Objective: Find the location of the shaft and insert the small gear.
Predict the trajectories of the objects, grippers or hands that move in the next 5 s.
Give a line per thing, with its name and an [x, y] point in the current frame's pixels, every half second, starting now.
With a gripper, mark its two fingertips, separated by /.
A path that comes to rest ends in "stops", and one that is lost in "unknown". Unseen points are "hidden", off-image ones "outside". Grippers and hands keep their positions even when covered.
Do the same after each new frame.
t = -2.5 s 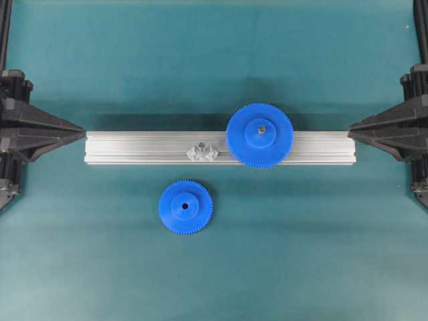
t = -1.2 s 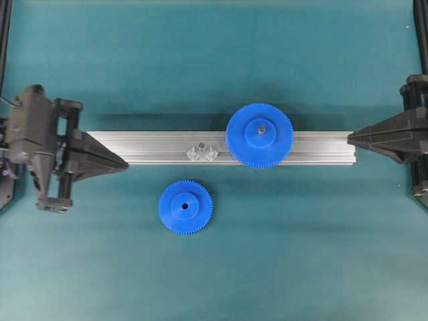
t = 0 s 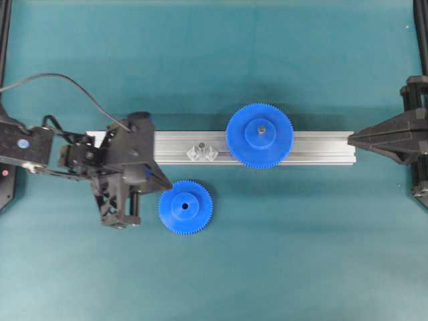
robot's left gripper: [169, 185]/[169, 187] [183, 192]/[183, 194] [191, 195]/[191, 197] [190, 199]/[190, 201] [191, 205]/[191, 207] [189, 205]/[189, 207] [195, 199]/[192, 215] [197, 187]/[192, 230] [194, 187]/[189, 230] [196, 184]/[192, 226] [194, 185]/[189, 226]

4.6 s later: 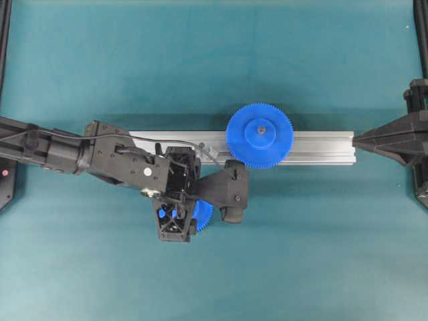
small blue gear: [185, 207] [185, 207] [185, 207] [185, 207] [187, 207] [192, 207] [194, 205] [195, 199] [197, 188] [199, 176] [199, 153]
robot's left gripper: [197, 184]/[192, 226] [194, 184]/[190, 226] [193, 188]/[189, 224] [195, 194]/[191, 223] [197, 195]/[194, 224] [201, 193]/[197, 223] [206, 189]/[200, 220] [205, 178]/[200, 211] [206, 164]/[200, 197] [206, 153]/[201, 185] [206, 133]/[202, 165]

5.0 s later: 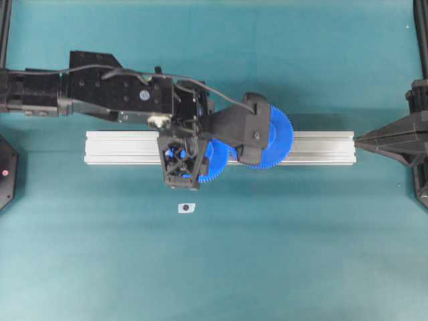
small blue gear: [199, 153] [201, 143] stops
robot's left gripper: [206, 133]/[202, 165] [208, 123]/[204, 154] [210, 124]/[206, 155] [210, 127]/[206, 157] [209, 124]/[205, 154] [208, 123]/[204, 152] [208, 124]/[204, 154] [209, 121]/[205, 151] [209, 122]/[206, 151] [209, 120]/[206, 151] [207, 115]/[203, 154]

